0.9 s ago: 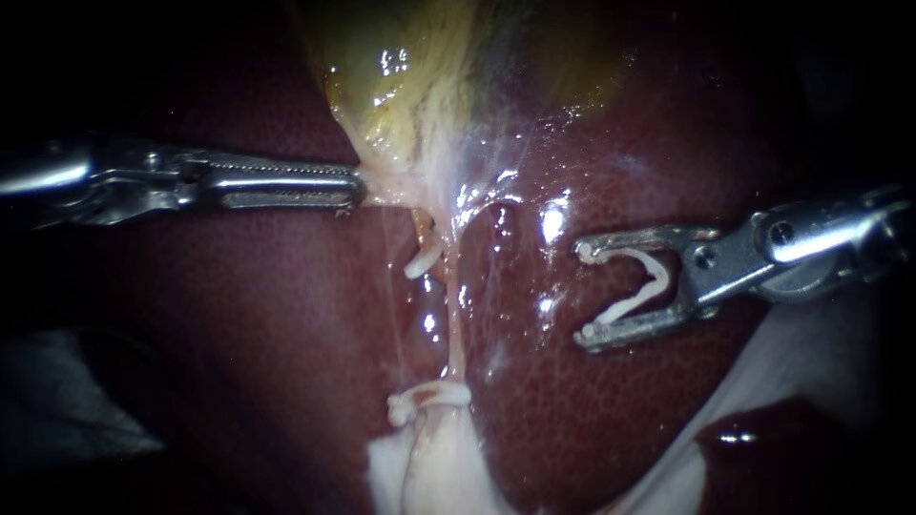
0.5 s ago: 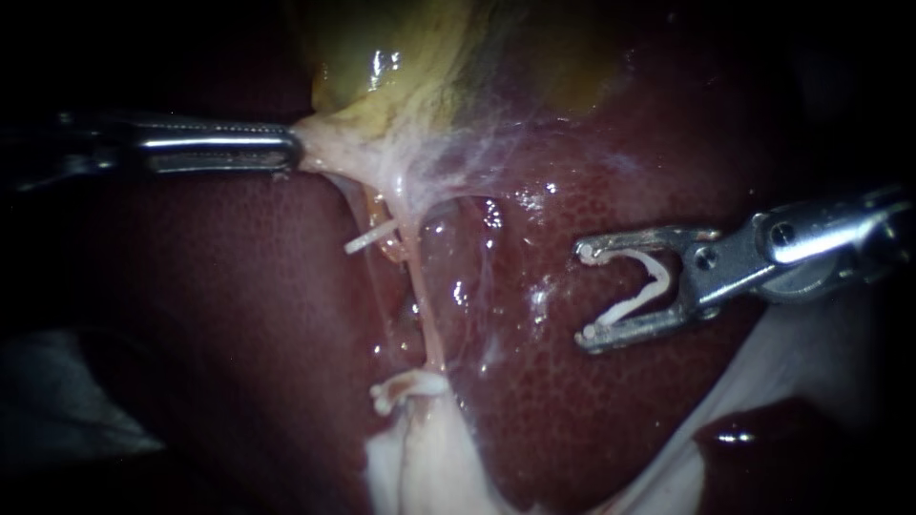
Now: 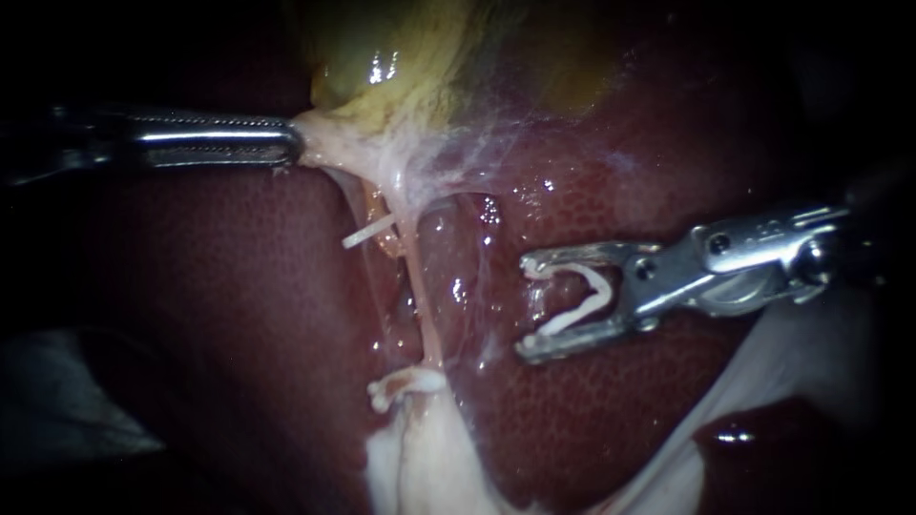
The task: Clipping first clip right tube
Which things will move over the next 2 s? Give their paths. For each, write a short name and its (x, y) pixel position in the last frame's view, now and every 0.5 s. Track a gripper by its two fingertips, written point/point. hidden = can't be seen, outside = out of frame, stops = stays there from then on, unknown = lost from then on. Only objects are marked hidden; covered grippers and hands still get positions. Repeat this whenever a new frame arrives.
white surgical clip: (570, 302) (484, 306) (447, 344) (433, 368) (431, 369)
right gripper: (521, 262)/(520, 353) (441, 275)/(431, 351) (405, 316)/(393, 385) (385, 348)/(388, 404) (379, 363)/(382, 396)

